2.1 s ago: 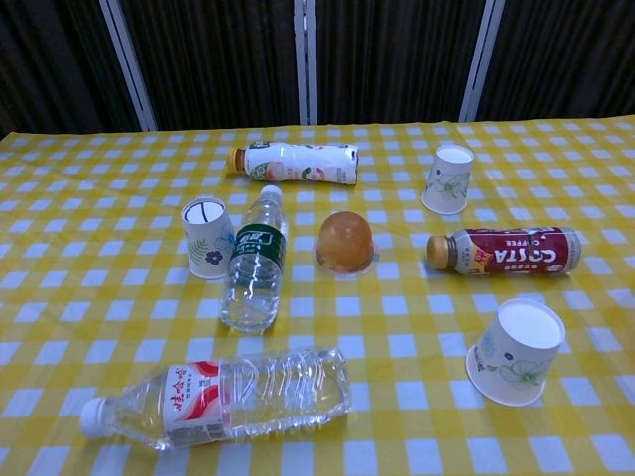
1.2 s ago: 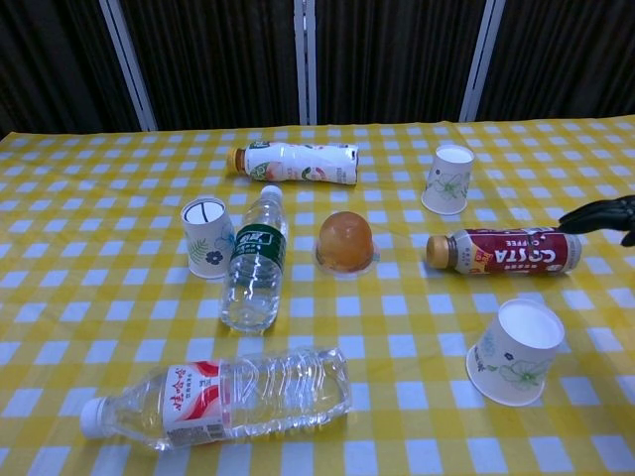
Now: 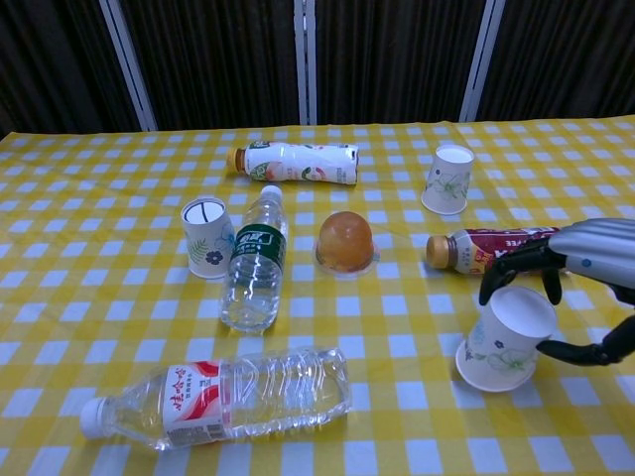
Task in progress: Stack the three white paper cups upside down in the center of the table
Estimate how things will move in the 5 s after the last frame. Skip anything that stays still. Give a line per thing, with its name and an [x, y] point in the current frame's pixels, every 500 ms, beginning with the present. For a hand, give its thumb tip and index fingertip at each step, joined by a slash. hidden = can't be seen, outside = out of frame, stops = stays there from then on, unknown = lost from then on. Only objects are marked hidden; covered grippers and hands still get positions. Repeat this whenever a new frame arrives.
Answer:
white paper cup with green flower: [505, 339] [420, 277] [353, 268] [335, 275] stops
white paper cup with green flower: [447, 180] [447, 180] [447, 180] [447, 180] [447, 180] [447, 180] [447, 180] [445, 177] [410, 148] [368, 170] [322, 221]
right robot hand: [539, 346]/[482, 302] [443, 281]/[399, 245] [368, 270]/[331, 234] [379, 275]/[312, 175] [450, 164]/[403, 71] [461, 157]/[433, 98] [449, 168]/[428, 133] [445, 167]/[430, 147] [416, 137]/[395, 105] [380, 161]/[340, 133] [327, 217]/[291, 189]

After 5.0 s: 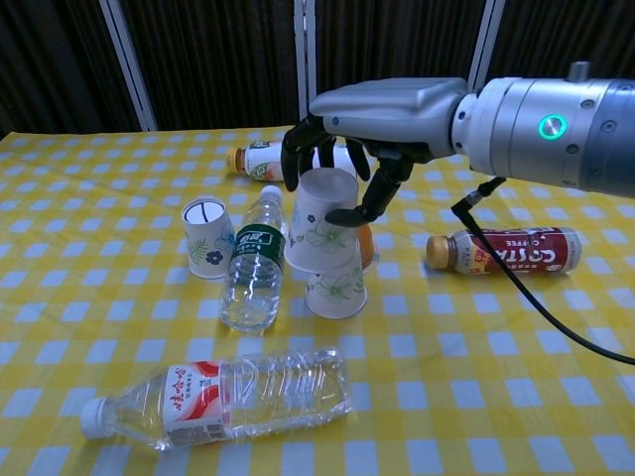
white paper cup with green flower: [322, 221] [330, 218] [338, 270] stops
white paper cup with blue flowers and black line: [209, 238] [209, 238] [209, 238] [209, 238] [209, 238] [209, 238] [209, 239] [210, 216] [232, 183] [319, 188] [324, 199]
left robot hand: outside outside outside outside [16, 218]/[77, 94] [185, 248]/[240, 178] [200, 244]/[233, 203] [198, 220]/[225, 181] [219, 185]/[245, 145] [305, 187]/[337, 143] [312, 200]/[344, 158]
right robot hand: [327, 217]/[291, 189] [331, 215]/[297, 189] [359, 249]/[280, 174] [489, 203]/[396, 81] outside outside outside outside outside outside outside

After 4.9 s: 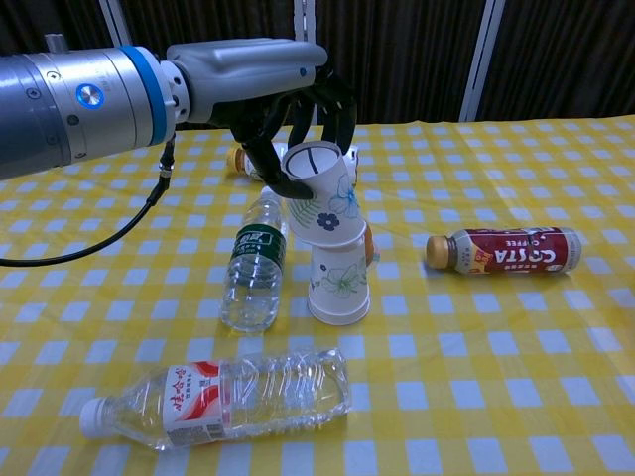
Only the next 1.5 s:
white paper cup with blue flowers and black line: [323, 194] [327, 218] [339, 267] [339, 270]
left robot hand: [311, 195]/[342, 153] [317, 219]/[348, 179] [310, 238]/[391, 129] [209, 186]/[261, 64]

